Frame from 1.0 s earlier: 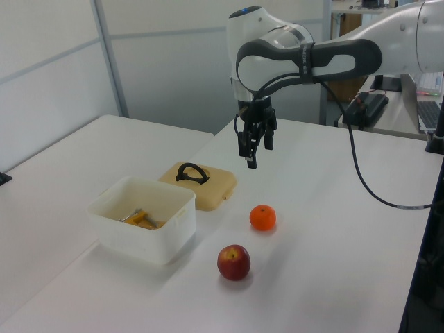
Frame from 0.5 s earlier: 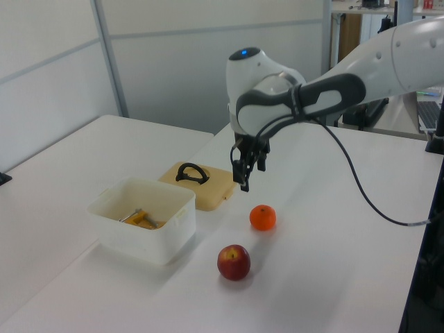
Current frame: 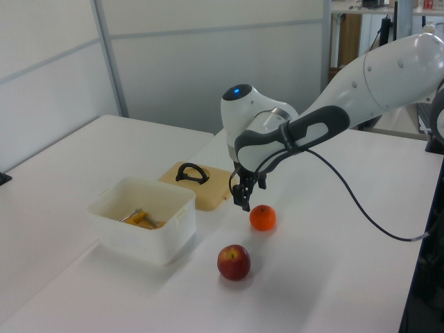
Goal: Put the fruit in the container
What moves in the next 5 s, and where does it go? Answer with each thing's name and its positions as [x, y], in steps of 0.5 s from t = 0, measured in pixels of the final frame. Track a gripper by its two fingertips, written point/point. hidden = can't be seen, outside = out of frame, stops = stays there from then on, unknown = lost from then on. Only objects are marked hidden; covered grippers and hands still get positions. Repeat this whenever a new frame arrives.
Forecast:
orange: [263, 218] [262, 217] [255, 208] [224, 169] [190, 183] [172, 212] [169, 223] stops
red apple: [234, 262] [234, 262] [234, 262] [234, 262] [234, 262] [234, 262] [234, 262] [234, 262] [234, 263] [229, 259] [207, 233]
gripper: [262, 189]/[247, 210] [266, 208]/[253, 231] [262, 203]/[249, 221] [232, 156]/[212, 166] [201, 166]/[177, 173] [182, 191]/[152, 198] [204, 182]/[177, 198] [231, 210]/[210, 231] [237, 244]/[217, 270] [241, 254]/[224, 278] [210, 210]/[185, 227]

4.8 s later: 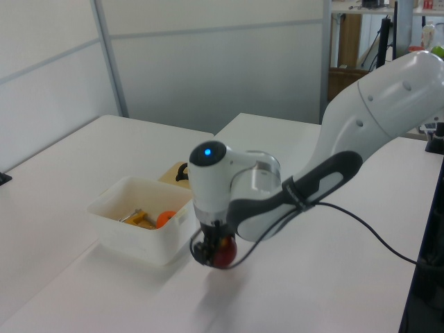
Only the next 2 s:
red apple: [221, 250] [193, 216] [171, 193] [171, 206] [171, 206]
gripper: [231, 243]/[211, 266] [194, 186]/[166, 198] [183, 187]/[152, 192] [185, 175]/[153, 181] [249, 158]/[227, 175]

